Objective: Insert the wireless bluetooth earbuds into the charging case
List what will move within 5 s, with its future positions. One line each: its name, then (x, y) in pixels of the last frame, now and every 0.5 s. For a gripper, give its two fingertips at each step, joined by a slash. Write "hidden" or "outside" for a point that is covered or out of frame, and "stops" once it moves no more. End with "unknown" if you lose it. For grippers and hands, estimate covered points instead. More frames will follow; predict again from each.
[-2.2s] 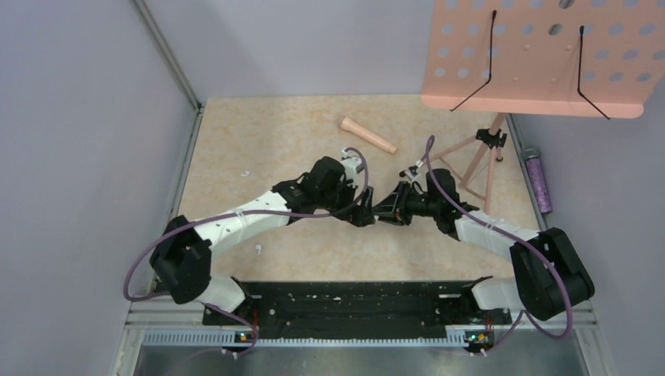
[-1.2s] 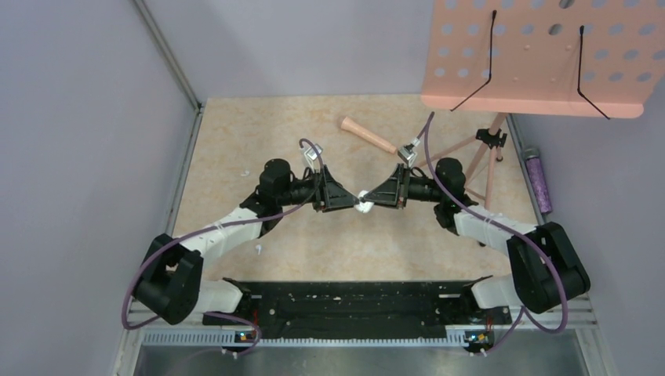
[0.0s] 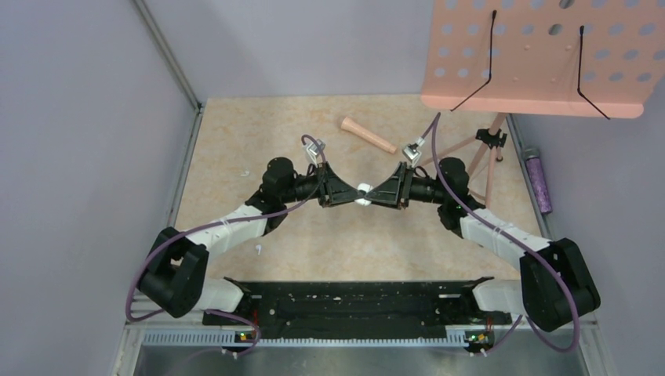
white charging case: (364, 194) (363, 187) (363, 178) (363, 173) (362, 169) (361, 167) (360, 166) (360, 165) (359, 166) (358, 171) (357, 175)
robot's left gripper: (361, 195)/(362, 194) (357, 185)/(358, 184) (359, 178)/(358, 176) (358, 174)/(357, 172) (357, 170)/(355, 167) (356, 167)/(353, 164) (356, 166)/(353, 164) (355, 166)/(352, 163) (355, 166)/(353, 163) (353, 172)/(348, 161) (336, 177)/(348, 177)
robot's right gripper: (365, 196)/(367, 199) (373, 197)/(375, 201) (379, 189)/(374, 192) (383, 172)/(376, 173) (376, 170)/(368, 168) (371, 168)/(364, 166) (368, 166)/(363, 164) (365, 165)/(362, 164) (365, 164)/(361, 163) (363, 167)/(360, 167) (359, 173)/(358, 174)

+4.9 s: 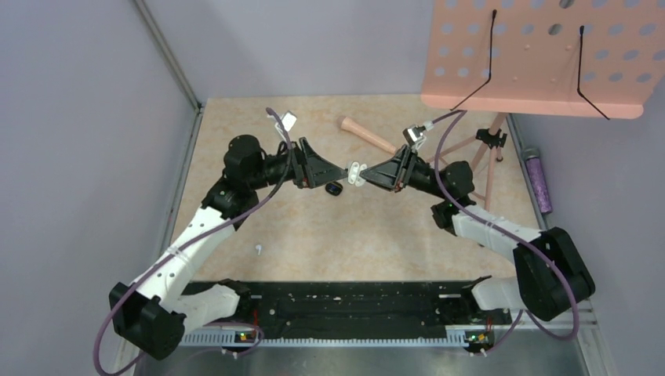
robot's left gripper: (336, 172)/(347, 172) (338, 181)/(350, 180) (343, 181)/(351, 179) (349, 179)/(352, 179) stops

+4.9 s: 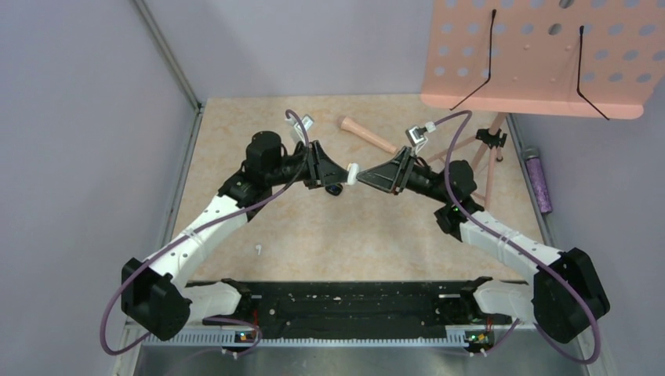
robot's left gripper: (349, 177)/(352, 176) (348, 175)/(352, 174) (345, 177)/(350, 175) (344, 177)/(349, 176) (341, 177)/(346, 176) (341, 177)/(346, 176) (338, 176)/(344, 176) (335, 179)/(346, 177) (330, 179)/(348, 176) (335, 177)/(345, 176) (336, 177)/(346, 175)
robot's right gripper: (357, 174)/(356, 175) (351, 168)/(356, 171) (345, 167)/(351, 169) (345, 169)/(351, 172) (345, 171)/(349, 174) (342, 172)/(347, 175) (343, 172)/(345, 174) (344, 175)/(345, 176) (349, 178)/(350, 179) (353, 181)/(353, 182) (354, 182)/(354, 183)

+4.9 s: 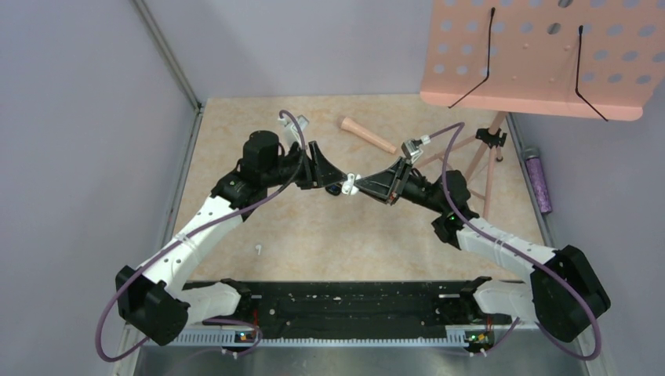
white charging case: (351, 185) (351, 188) (351, 199) (351, 210) stops
white earbud: (258, 248) (258, 248) (258, 248) (258, 248) (258, 248) (258, 248) (258, 248) (258, 248) (258, 248) (266, 243) (288, 230)
robot's left gripper: (336, 177)/(346, 176) (331, 176)/(342, 174) (279, 168)/(292, 160) (237, 187)/(251, 177) (238, 187)/(252, 180) (254, 222)/(267, 217) (253, 243)/(260, 240) (254, 250)/(261, 248) (257, 250)/(262, 248) (263, 242)/(263, 242) (290, 232)/(290, 232)
robot's right gripper: (354, 182)/(354, 184) (355, 185)/(355, 187) (355, 193)/(356, 195) (354, 208)/(355, 209) stops

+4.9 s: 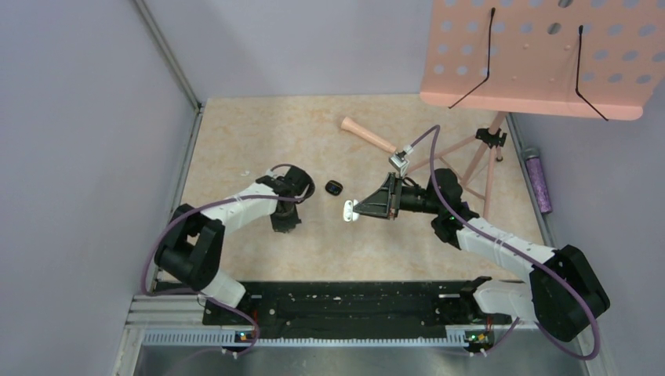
white earbud: (287, 231) (292, 230) (296, 229) (299, 229) (298, 229) (296, 229) (296, 230) (295, 231) (296, 228) (293, 217) hidden
robot's left gripper: (286, 231)/(286, 231) (289, 232)/(302, 229) (288, 230)/(309, 223) (291, 231)/(305, 225) (292, 231)/(301, 227) (290, 231)/(299, 226) (289, 231)/(297, 227) (290, 231)/(295, 228) (291, 228)/(295, 226) (289, 212)/(293, 210) (290, 190)/(295, 188)

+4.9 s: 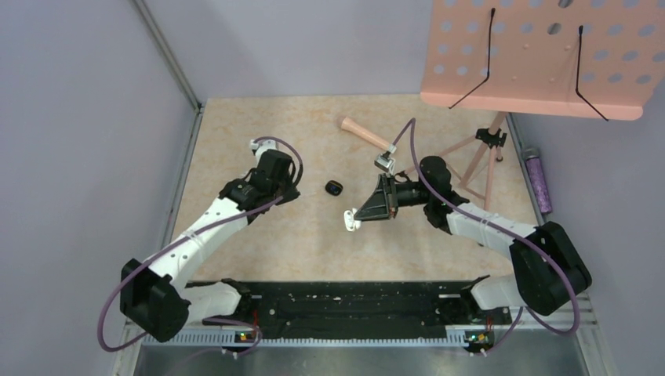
white charging case: (352, 220) (349, 213) (346, 207) (347, 209) (348, 211) stops
white earbud: hidden hidden hidden (290, 214) (290, 214) (290, 214) (291, 215) (294, 215) (299, 211) (303, 207) hidden
robot's left gripper: (290, 191)/(294, 190) (292, 189)/(296, 187) (281, 213)/(307, 202) (280, 212)/(305, 200) (283, 218)/(306, 208) (299, 213)/(321, 203) (285, 214)/(308, 203) (298, 210)/(320, 199) (296, 198)/(318, 190) (302, 199)/(322, 191) (301, 218)/(322, 210)
robot's right gripper: (354, 216)/(354, 217) (346, 199)/(347, 200) (348, 205)/(349, 207) (348, 207)/(349, 209) (349, 209)/(350, 211) stops

